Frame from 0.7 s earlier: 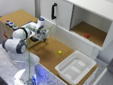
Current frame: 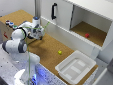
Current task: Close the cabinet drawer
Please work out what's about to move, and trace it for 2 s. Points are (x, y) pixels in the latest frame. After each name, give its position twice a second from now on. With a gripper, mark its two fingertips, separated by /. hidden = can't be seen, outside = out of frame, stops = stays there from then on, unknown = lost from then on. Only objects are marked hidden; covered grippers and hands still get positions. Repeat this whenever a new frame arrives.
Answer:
wooden drawer with black handle: (27, 34) (24, 32) (23, 31) stops
gripper: (37, 35)/(37, 35) (34, 33)/(34, 33) (34, 33)/(34, 33) (37, 34)/(37, 34) (41, 36)/(36, 34)

